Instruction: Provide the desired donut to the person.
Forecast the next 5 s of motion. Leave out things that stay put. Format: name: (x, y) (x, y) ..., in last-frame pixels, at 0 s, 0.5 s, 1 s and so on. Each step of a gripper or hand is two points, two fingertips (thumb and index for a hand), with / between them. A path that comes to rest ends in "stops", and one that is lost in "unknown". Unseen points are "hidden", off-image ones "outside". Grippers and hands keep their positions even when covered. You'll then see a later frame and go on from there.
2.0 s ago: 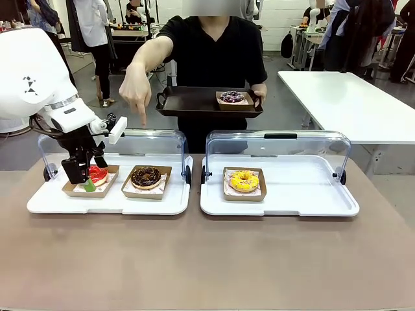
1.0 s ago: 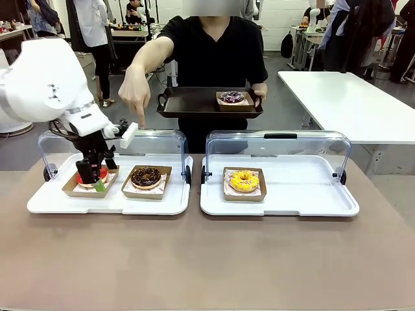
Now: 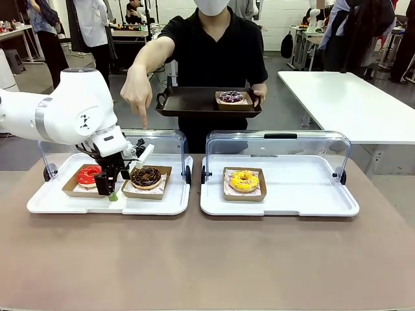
chocolate donut in a paper box: (147, 181) (147, 181) (147, 181) (147, 181) (147, 181) (147, 181) (146, 181) (145, 181) (145, 181) (140, 177) (138, 162)
black serving tray: (209, 102) (209, 102) (209, 102) (209, 103) (209, 103) (209, 104) (209, 104) (210, 104) (211, 105) (213, 108) (216, 108)
purple white-drizzled donut in a paper box: (233, 100) (233, 100) (233, 100) (234, 100) (234, 100) (234, 101) (234, 101) (235, 102) (237, 103) (239, 105) (241, 105)
human hand on the left: (148, 108)/(145, 129) (148, 108)/(145, 129) (148, 108)/(145, 130) (148, 108)/(145, 130) (148, 109)/(145, 131) (148, 108)/(145, 130) (148, 104)/(145, 126) (155, 91)/(151, 102) (162, 92)/(158, 100) (165, 98)/(161, 109) (168, 98)/(164, 109)
human hand on the right: (255, 92)/(258, 103) (255, 91)/(258, 103) (255, 91)/(258, 103) (256, 92)/(259, 104) (256, 92)/(259, 104) (256, 93)/(259, 104) (256, 93)/(259, 104) (257, 94)/(260, 105) (259, 95)/(261, 106) (260, 97)/(263, 108) (263, 98)/(266, 109)
robot's left gripper: (115, 200)/(128, 180) (117, 204)/(129, 184) (118, 202)/(131, 183) (120, 202)/(132, 184) (118, 204)/(131, 186) (121, 203)/(130, 191) (125, 201)/(130, 194) (128, 199)/(129, 197) (129, 196)/(129, 196) (119, 189)/(119, 189) (112, 174)/(113, 174)

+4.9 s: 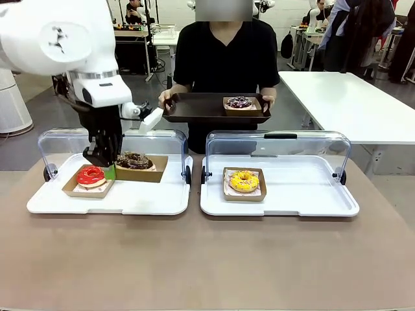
chocolate donut in a paper box: (137, 167) (140, 141) (143, 121) (144, 121) (144, 122) (144, 122) (158, 80) (155, 84) (156, 92) (157, 101) (158, 109)
black serving tray: (217, 108) (213, 107) (209, 108) (202, 114) (200, 116) (198, 117) (198, 117) (198, 116) (196, 116) (194, 116) (193, 115)
purple white-drizzled donut in a paper box: (242, 106) (239, 105) (237, 106) (235, 113) (234, 115) (233, 116) (233, 116) (232, 115) (230, 114) (229, 114) (227, 114)
human hand on the left: (169, 98)/(165, 109) (164, 97)/(160, 107) (157, 96)/(153, 107) (145, 98)/(140, 109) (142, 99)/(138, 111) (139, 100)/(136, 113) (139, 100)/(137, 115) (138, 98)/(137, 115) (137, 99)/(135, 114) stops
human hand on the right: (263, 98)/(267, 109) (262, 96)/(265, 108) (261, 96)/(263, 109) (261, 101)/(264, 117) (261, 102)/(263, 118) (261, 104)/(262, 120) (261, 104)/(262, 120) (260, 102)/(262, 119) (258, 102)/(260, 118) (257, 102)/(259, 118) (255, 102)/(257, 118)
robot's left gripper: (112, 179)/(113, 178) (117, 144)/(117, 143) (116, 133)/(116, 133) (117, 133)/(117, 133) (117, 134)/(117, 133) (117, 133)/(118, 132) (133, 93)/(134, 92) (132, 91)/(133, 91) (133, 104)/(133, 103) (138, 114)/(138, 113) (133, 116)/(143, 107)

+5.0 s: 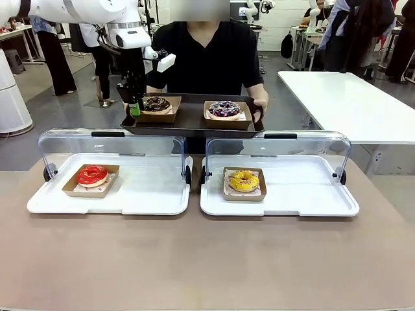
chocolate donut in a paper box: (158, 109) (156, 109) (154, 109) (155, 108) (172, 104) (210, 99) (255, 94) (293, 93) (319, 96) (341, 104) (357, 112)
black serving tray: (193, 115) (191, 115) (190, 115) (192, 114) (209, 108) (243, 101) (276, 93) (299, 90) (317, 91) (336, 98) (350, 106)
purple white-drizzled donut in a paper box: (227, 114) (226, 114) (224, 114) (226, 112) (239, 105) (267, 95) (291, 85) (303, 81) (313, 83) (327, 90) (342, 98)
human hand on the left: (136, 99)/(132, 114) (134, 99)/(131, 114) (133, 99)/(129, 114) (134, 98)/(130, 112) (150, 96)/(148, 109) (189, 95)/(193, 107) (239, 94)/(245, 103) (285, 95)/(289, 102) (319, 99)/(323, 104) (345, 107)/(349, 112) (361, 116)/(366, 122)
human hand on the right: (255, 102)/(257, 118) (254, 102)/(255, 118) (252, 102)/(254, 117) (253, 100)/(254, 115) (261, 94)/(265, 107) (279, 85)/(285, 92) (284, 78)/(289, 83) (287, 74)/(291, 76) (295, 74)/(299, 76) (307, 81)/(312, 83) (321, 88)/(327, 91)
robot's left gripper: (133, 116)/(143, 107) (134, 115)/(144, 106) (132, 112)/(145, 100) (106, 106)/(123, 92) (65, 146)/(85, 123) (58, 150)/(77, 127) (59, 151)/(78, 127) (56, 148)/(76, 125) outside/(10, 89) outside outside

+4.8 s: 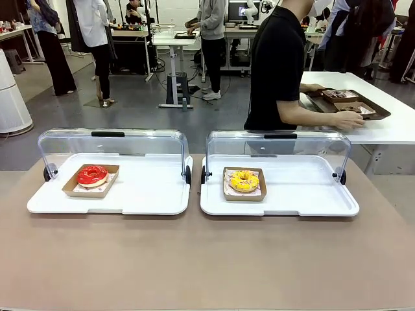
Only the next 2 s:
chocolate donut in a paper box: (355, 110) (360, 114) (363, 117) stops
black serving tray: (348, 104) (352, 108) (355, 111) stops
purple white-drizzled donut in a paper box: (340, 97) (345, 100) (349, 102) stops
human hand on the left: (359, 115)/(364, 121) (365, 118)/(370, 124) (369, 121)/(374, 126) stops
human hand on the right: (319, 87)/(325, 89) (325, 90)/(331, 93) (328, 92)/(334, 95) stops

